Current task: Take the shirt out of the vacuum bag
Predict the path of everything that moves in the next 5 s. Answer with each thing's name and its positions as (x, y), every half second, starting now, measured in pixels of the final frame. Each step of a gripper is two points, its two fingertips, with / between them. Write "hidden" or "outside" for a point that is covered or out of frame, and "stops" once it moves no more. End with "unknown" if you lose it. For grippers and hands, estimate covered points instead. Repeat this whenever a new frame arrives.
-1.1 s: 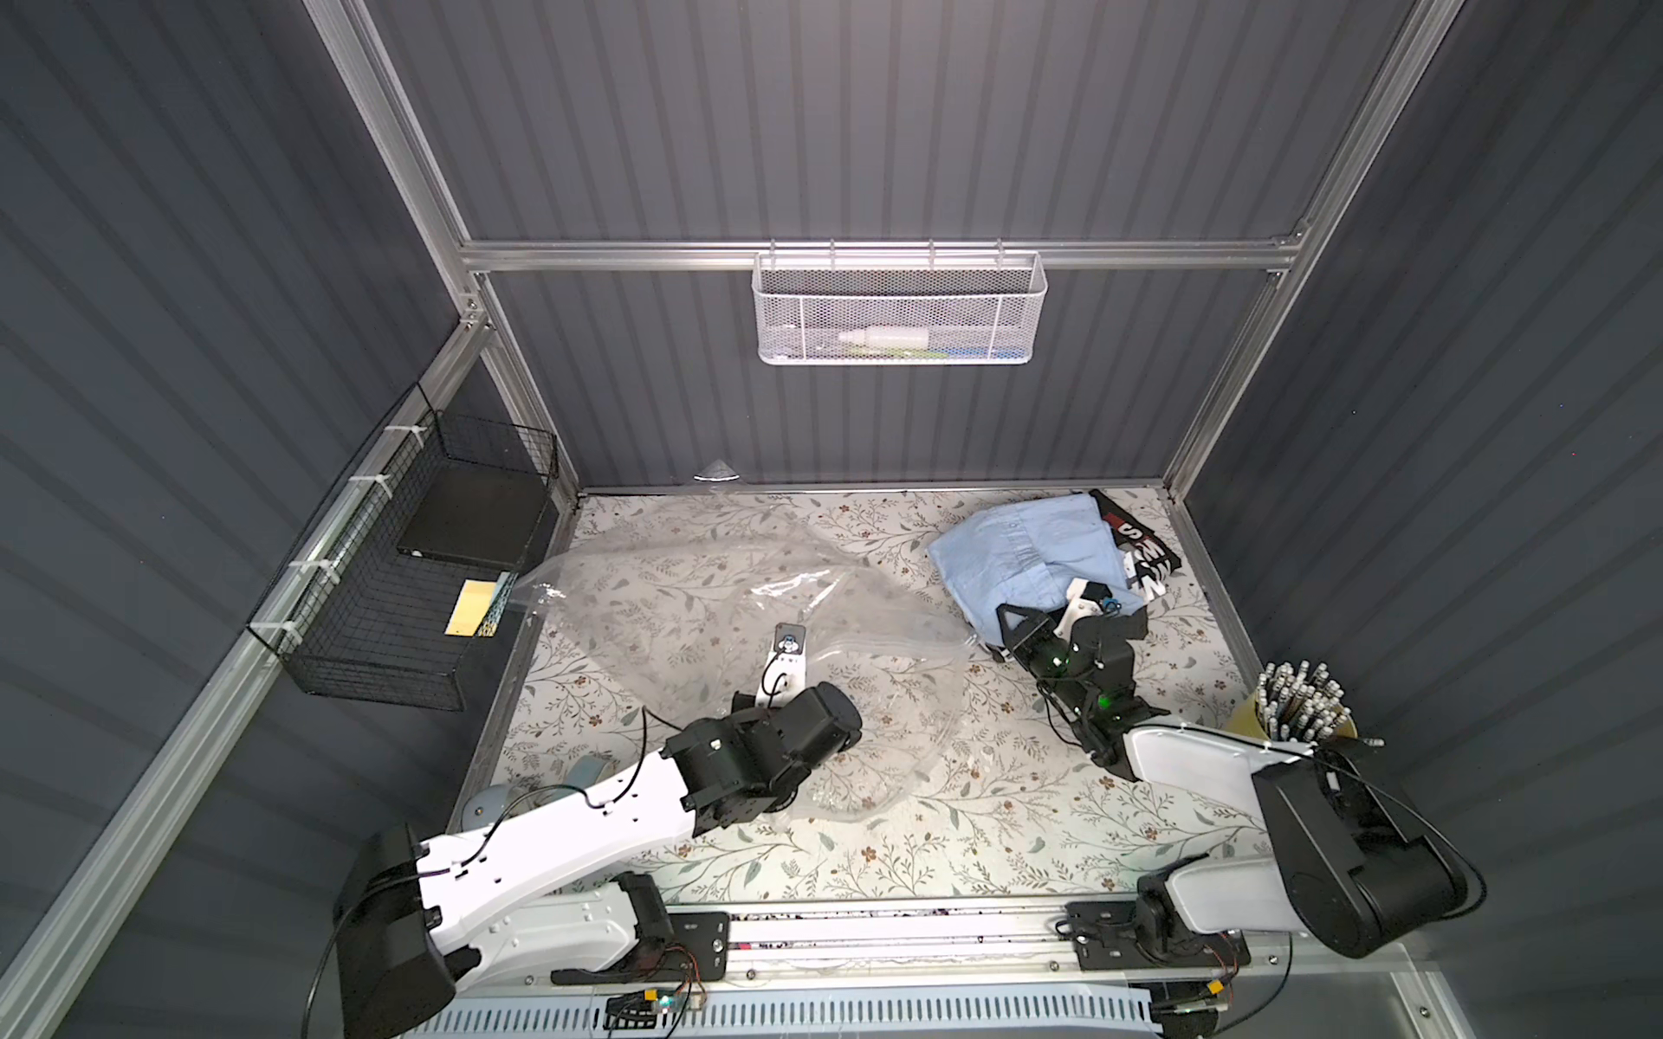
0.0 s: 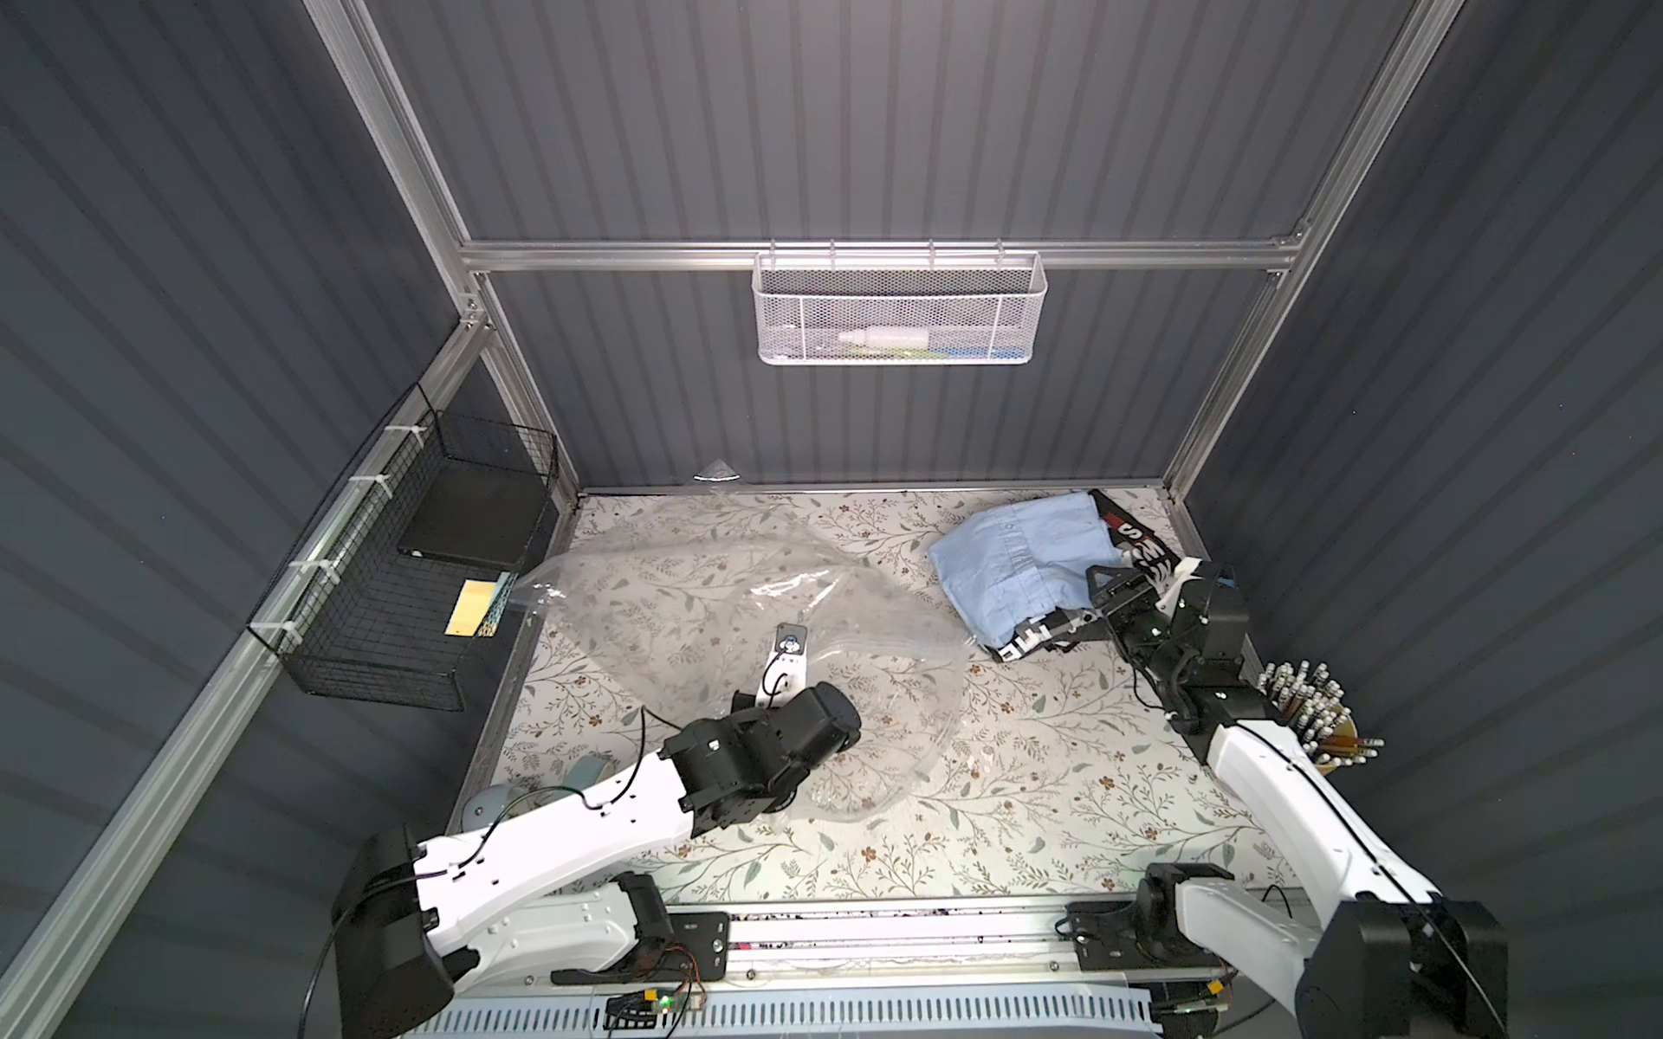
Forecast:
robot's left gripper: (784, 686)/(785, 686) (785, 687)/(787, 687) (787, 687)/(788, 687) (790, 687)/(791, 688) (794, 687)/(795, 688) (783, 683)/(815, 689) (811, 655)/(884, 670) (747, 584)/(830, 578) (649, 653)/(721, 631) (646, 656)/(712, 631) (637, 652)/(697, 628)
robot's right gripper: (1090, 570)/(1109, 605) (1070, 584)/(1084, 620) (1100, 586)/(1107, 601) (1114, 590)/(1115, 592) (1145, 585)/(1146, 587) (1151, 558)/(1173, 587) (1104, 522)/(1145, 553) (1059, 542)/(1127, 562) (1063, 587)/(1136, 605) (1093, 605)/(1163, 636) (1151, 597)/(1215, 643)

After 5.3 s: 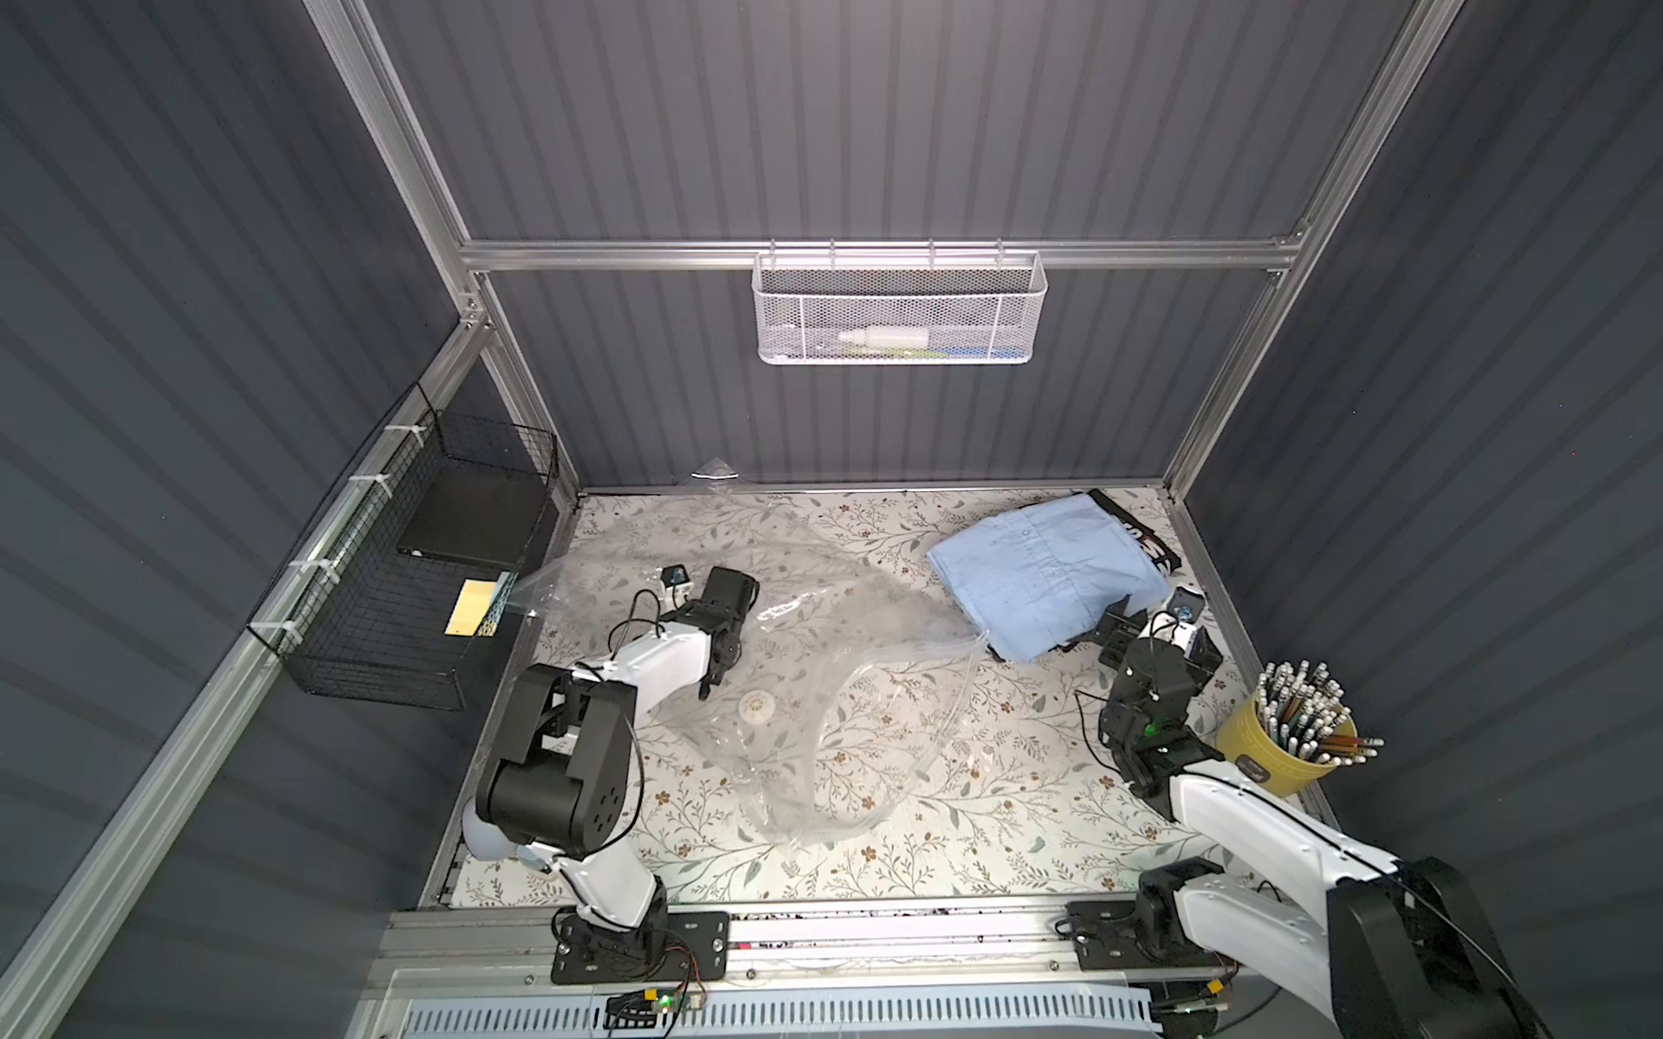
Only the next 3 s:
robot's left gripper: (646, 656)/(705, 639) (636, 664)/(697, 650) (622, 663)/(681, 644) (612, 660)/(671, 640) (633, 648)/(689, 633) (650, 652)/(709, 644) (652, 646)/(713, 640)
robot's right gripper: (1127, 598)/(1199, 627) (1101, 619)/(1170, 635) (1105, 612)/(1174, 626) (1098, 611)/(1166, 624) (1089, 614)/(1154, 626) (1080, 615)/(1144, 622) (1078, 612)/(1141, 618)

